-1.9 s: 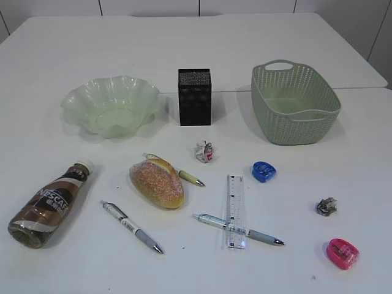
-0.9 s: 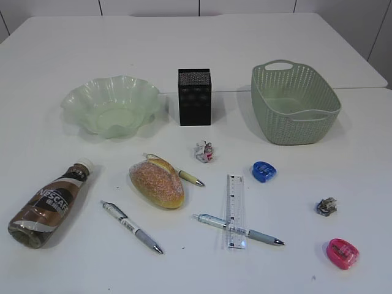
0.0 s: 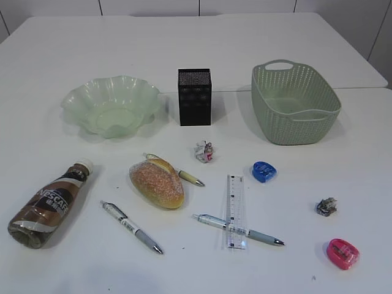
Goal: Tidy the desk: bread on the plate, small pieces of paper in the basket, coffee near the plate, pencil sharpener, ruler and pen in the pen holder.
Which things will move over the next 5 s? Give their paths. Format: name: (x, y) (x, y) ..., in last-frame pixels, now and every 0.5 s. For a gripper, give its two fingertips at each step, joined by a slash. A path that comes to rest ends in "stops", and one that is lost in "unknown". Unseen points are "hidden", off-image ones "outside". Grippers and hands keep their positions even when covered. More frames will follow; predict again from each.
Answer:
robot's left gripper: outside outside outside outside outside/(25, 153) (78, 112)/(84, 57) (110, 77)/(109, 27) (117, 108)/(130, 73) (147, 150)/(171, 126) (134, 181)/(165, 158) (131, 182)/(168, 159)
robot's right gripper: outside outside outside outside outside outside outside outside outside (382, 191)/outside (383, 193)/outside

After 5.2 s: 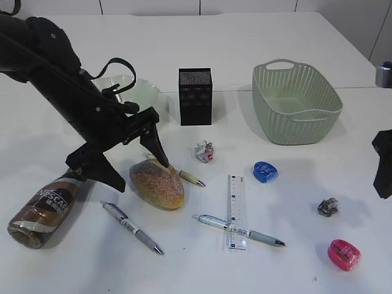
bread roll: (157, 183) (157, 183) (157, 183) (158, 183) (159, 187) (160, 184) (163, 168) (166, 151) (163, 88) (112, 57) (94, 62)
robot's left gripper: (128, 186)/(165, 164) (134, 185)/(170, 164) (134, 195)/(168, 176) (143, 191)/(165, 177) (148, 191)/(159, 186) (144, 199)/(154, 195) (152, 175)/(162, 170) (156, 152)/(165, 147) (155, 86)/(164, 81) (97, 49)/(108, 48) (62, 51)/(73, 53)

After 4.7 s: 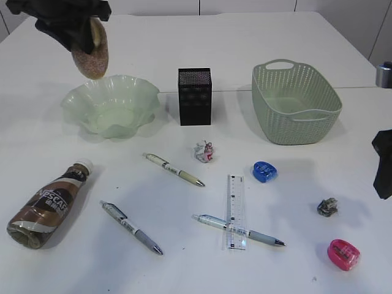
bread roll: (90, 48) (97, 69) (104, 90) (110, 102) (115, 105) (120, 103) stops
robot's left gripper: (73, 44)/(84, 45) (71, 58)/(81, 60) (93, 89)/(102, 90) (96, 97)/(111, 99) (89, 95)/(120, 97) (81, 69)/(112, 71) (68, 39)/(100, 40) outside outside outside outside

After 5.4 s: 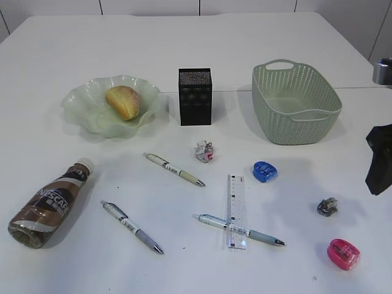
robot's right gripper: (375, 189)/outside (353, 197)/outside (328, 180)/(364, 181) (322, 186)/(357, 187) (319, 199)/(354, 199) (313, 209)/(347, 210) (312, 212)/(345, 214) (316, 216)/(340, 217) (324, 217)/(338, 218) (326, 218)/(334, 218) (332, 218)/(334, 218)

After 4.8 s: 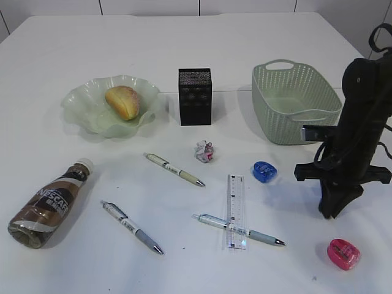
grey crumpled paper: (328, 208) (333, 212) (337, 191) (331, 102) (318, 62) (301, 79) (285, 96) (271, 109) stops
robot's right gripper: (330, 217)/(333, 217) (338, 222)/(340, 222) (341, 202)/(343, 202) (333, 111)/(335, 111) (320, 67)/(322, 67) (304, 84)/(306, 83) (289, 94)/(308, 93) (287, 86)/(313, 85) (269, 54)/(296, 56) (210, 71)/(237, 67) (194, 114)/(220, 108)

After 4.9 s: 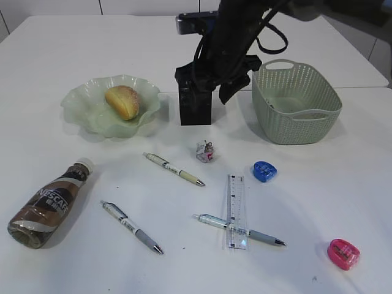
pink and white crumpled paper: (204, 151) (205, 152) (205, 152) (205, 152) (205, 152) (206, 152) (206, 143) (206, 121) (231, 97) (291, 69) (312, 66)
robot's right gripper: (194, 106)/(220, 100) (196, 139)/(220, 133) (196, 152)/(220, 145) (193, 150)/(216, 144) (194, 158)/(217, 151) (195, 159)/(214, 153) (203, 158)/(206, 157) (201, 143)/(202, 143) (219, 93)/(220, 93) (293, 72)/(294, 72) (315, 71)/(316, 71)

